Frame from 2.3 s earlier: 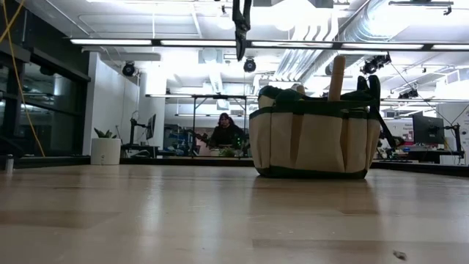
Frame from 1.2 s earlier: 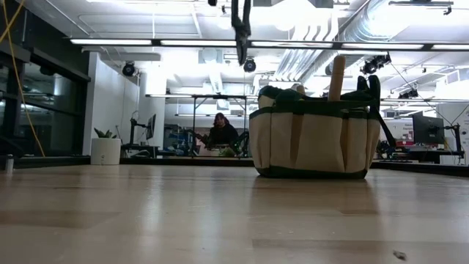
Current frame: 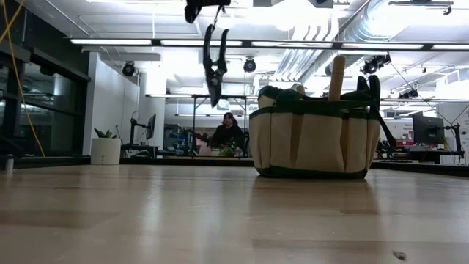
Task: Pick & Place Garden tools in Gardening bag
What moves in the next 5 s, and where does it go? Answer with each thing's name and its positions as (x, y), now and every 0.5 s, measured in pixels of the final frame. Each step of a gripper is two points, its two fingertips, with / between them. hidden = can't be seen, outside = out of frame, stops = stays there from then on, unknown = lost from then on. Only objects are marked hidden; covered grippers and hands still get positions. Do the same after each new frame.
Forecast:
dark pruning shears: (215, 65) (215, 67) (216, 70) (219, 72) (229, 71) (240, 69) (245, 71) (250, 73) (255, 76) (251, 82) (251, 84)
robot's left gripper: (230, 1)/(230, 1) (220, 14)/(220, 14) (227, 11)/(227, 11) (232, 5)/(232, 5) (241, 1)/(241, 1) (250, 5)/(250, 5) (257, 2)/(257, 2) (262, 5)/(262, 5) (264, 11)/(264, 11) (256, 20)/(256, 20) (257, 23)/(257, 23)
robot's right gripper: outside outside outside outside outside outside outside outside outside outside/(299, 1) outside/(300, 2)

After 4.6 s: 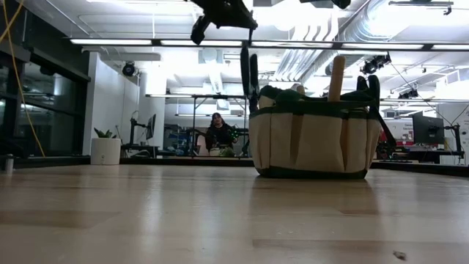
dark pruning shears: (251, 84) (251, 84) (252, 87) (254, 98) (257, 106) (258, 111) stops
robot's left gripper: (255, 25)/(255, 25) (257, 24)/(257, 24) (258, 28)/(258, 28) (265, 37)/(265, 37) (269, 51)/(269, 51) (269, 69)/(269, 69) (271, 69)/(273, 67) (259, 71)/(273, 54) (235, 34)/(248, 14) (174, 14)/(184, 2) (145, 43)/(150, 27)
robot's right gripper: outside/(299, 1) outside/(300, 2) outside/(301, 3) outside/(301, 4) outside/(305, 9) (306, 3)/(308, 14) (306, 4)/(309, 14) (310, 7)/(312, 17) outside/(323, 6) outside outside/(315, 14)

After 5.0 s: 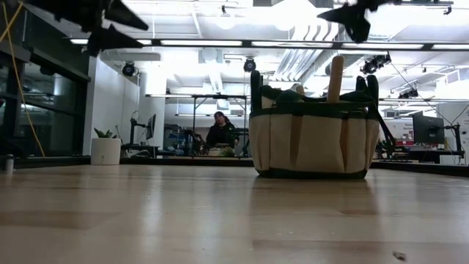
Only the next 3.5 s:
robot's left gripper: (145, 43)/(150, 27) (125, 61)/(129, 44) (126, 73)/(129, 54) (126, 74)/(126, 54) (125, 80)/(125, 61) (124, 86)/(123, 68) (123, 84)/(118, 67) (125, 82)/(114, 64)
robot's right gripper: outside/(315, 14) (332, 11)/(329, 31) (353, 19)/(348, 38) (358, 25)/(352, 43) (362, 37)/(357, 56) (361, 60)/(356, 76) (361, 65)/(356, 80) (361, 66)/(356, 81)

